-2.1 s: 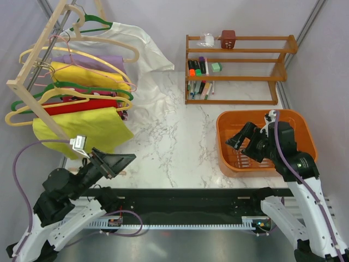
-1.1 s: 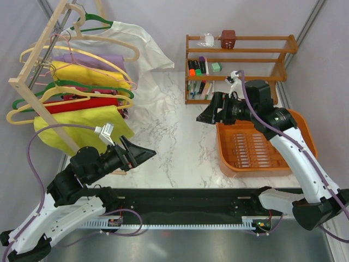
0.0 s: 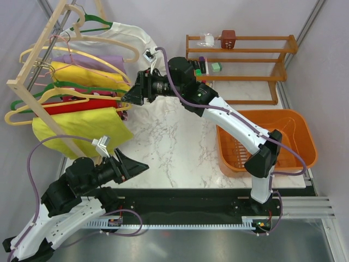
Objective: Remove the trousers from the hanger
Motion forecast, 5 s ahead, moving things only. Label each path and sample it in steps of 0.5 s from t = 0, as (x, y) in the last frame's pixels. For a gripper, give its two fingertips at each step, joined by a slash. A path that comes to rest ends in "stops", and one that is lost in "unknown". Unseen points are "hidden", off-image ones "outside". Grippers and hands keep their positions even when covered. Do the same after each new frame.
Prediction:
lime-green trousers: (83, 132) (83, 132) (80, 133) (75, 134) (72, 134) (69, 134) (68, 135) (69, 136) (69, 136) (79, 138) (111, 148)
yellow hanger with metal hook: (65, 103) (65, 103) (63, 105) (61, 107) (59, 109) (56, 109) (55, 111) (58, 112) (58, 111) (68, 113) (103, 125)
robot's left gripper: (142, 169)/(148, 166) (142, 171)/(148, 167) (141, 171)/(146, 168) (134, 174)/(139, 171) (128, 178)/(132, 175) (128, 178)/(133, 175) (129, 177)/(134, 174) (130, 177)/(134, 173) (130, 177)/(134, 173) (129, 175)/(134, 171) (131, 163)/(136, 162)
robot's right gripper: (123, 99)/(131, 94) (117, 102)/(124, 97) (113, 108)/(118, 103) (96, 121)/(99, 117) (87, 119)/(89, 117) (86, 120)/(86, 119) (84, 121)/(85, 120) (86, 122)/(87, 122) (87, 122)/(87, 122) (95, 123)/(96, 123) (127, 132)/(127, 131)

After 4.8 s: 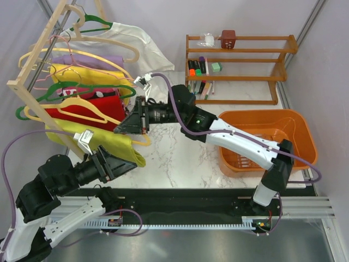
lime-green trousers: (94, 142) (148, 159) (175, 156) (174, 155) (173, 155) (173, 154) (173, 154) (172, 153) (171, 150) stops
yellow hanger with metal hook: (85, 119) (139, 136) (174, 132) (174, 131) (172, 130) (171, 130) (174, 134) (174, 133) (173, 125) (173, 121) (173, 121)
robot's left gripper: (131, 166)/(136, 164) (142, 156)/(147, 156) (166, 136)/(172, 135) (172, 124)/(180, 121) (177, 119)/(187, 115) (183, 119)/(185, 119) (186, 125)/(187, 125) (184, 125)/(185, 124) (179, 110)/(180, 110) (181, 108)/(182, 108) (180, 107)/(181, 106)
robot's right gripper: (115, 130)/(115, 129) (163, 143)/(164, 142) (193, 145)/(194, 144) (193, 144)/(193, 143) (191, 143)/(191, 143) (188, 144)/(188, 143) (186, 150)/(193, 145) (210, 152)/(219, 144) (203, 158)/(211, 145) (197, 154)/(201, 144) (202, 160)/(206, 148)

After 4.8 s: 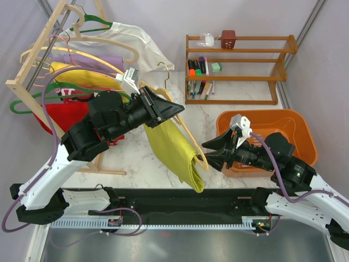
lime-green trousers: (172, 150) (172, 146) (174, 144) (176, 143) (183, 141) (192, 139) (195, 138) (197, 125) (218, 101) (265, 109) (262, 125)
yellow hanger with metal hook: (173, 121) (172, 120) (173, 118) (174, 118) (179, 120) (185, 124) (186, 125) (182, 132) (177, 143) (180, 147) (181, 147)
robot's left gripper: (180, 108)/(182, 107) (180, 106)/(181, 106) (181, 104)/(182, 103) (182, 104)/(183, 103) (176, 113)/(177, 112) (175, 120)/(176, 119) (175, 121)/(176, 120) (171, 130)/(171, 130) (167, 144)/(167, 144) stops
robot's right gripper: (197, 156)/(202, 145) (199, 161)/(203, 149) (193, 152)/(196, 144) (189, 143)/(190, 141) (203, 136)/(203, 136) (209, 133)/(210, 131) (210, 129)/(210, 129) (218, 117)/(218, 117) (239, 78)/(239, 78) (285, 81)/(285, 81) (273, 104)/(273, 104)

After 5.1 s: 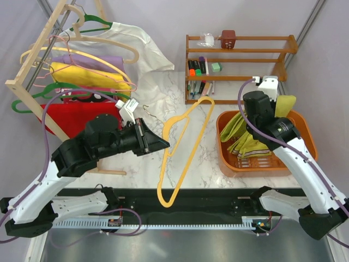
yellow hanger with metal hook: (181, 146) (183, 142) (183, 129) (179, 120) (182, 122) (193, 126) (190, 138) (188, 139) (187, 145) (196, 140) (180, 149)
robot's left gripper: (168, 144)/(168, 144) (170, 140)/(170, 140) (171, 127)/(171, 127) (169, 122)/(169, 122) (167, 119)/(167, 119) (156, 132)/(164, 128) (151, 120)/(159, 111) (154, 116)/(162, 108) (158, 113)/(159, 111) (151, 122)/(159, 118) (140, 146)/(143, 144)
robot's right gripper: (266, 109)/(268, 109) (240, 122)/(262, 125) (208, 135)/(215, 127) (168, 167)/(175, 157) (165, 170)/(166, 169) (174, 165)/(175, 165) (187, 186)/(187, 185) (191, 192)/(191, 191) (197, 201)/(197, 200) (199, 194)/(199, 193) (192, 198)/(192, 197)

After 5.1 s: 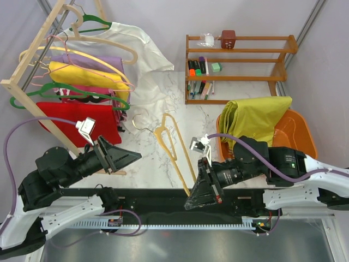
yellow hanger with metal hook: (176, 152) (172, 155) (106, 167) (95, 137) (90, 132) (83, 124) (76, 126) (71, 127) (69, 126) (69, 126) (88, 128)
robot's left gripper: (139, 155)/(141, 154) (127, 175)/(129, 174) (123, 182)/(125, 180) (120, 183)/(123, 181) (120, 183)/(123, 181) (119, 183)/(121, 181) (121, 182)/(123, 180) (121, 182)/(124, 180) (121, 182)/(124, 180) (125, 181)/(128, 179) (126, 180)/(127, 179)
robot's right gripper: (186, 203)/(186, 202) (196, 211)/(196, 210) (142, 215)/(141, 215) (126, 181)/(126, 181) (128, 174)/(128, 174) (114, 151)/(113, 151) (105, 152)/(105, 152) (99, 156)/(98, 156) (96, 155)/(96, 155) (97, 154)/(96, 154) (113, 159)/(113, 159)

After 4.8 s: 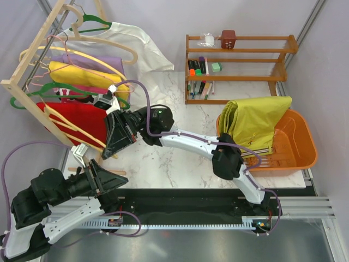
yellow hanger with metal hook: (74, 130) (105, 125) (160, 127) (201, 134) (202, 137) (197, 139) (194, 143) (192, 144) (193, 133) (197, 126) (178, 155)
robot's left gripper: (126, 180)/(128, 179) (130, 178)/(132, 178) (136, 166)/(133, 168) (137, 132)/(134, 129) (159, 131)/(168, 127) (158, 133)/(169, 129) (154, 134)/(165, 130) (157, 135)/(157, 135) (157, 133)/(157, 133) (152, 142)/(161, 133) (129, 160)/(129, 158)
robot's right gripper: (102, 158)/(102, 158) (135, 151)/(134, 151) (182, 171)/(182, 171) (209, 182)/(209, 181) (210, 184)/(210, 183) (210, 188)/(210, 188) (211, 194)/(211, 193) (212, 192)/(212, 192) (214, 182)/(214, 181) (211, 176)/(211, 175) (201, 200)/(201, 200)

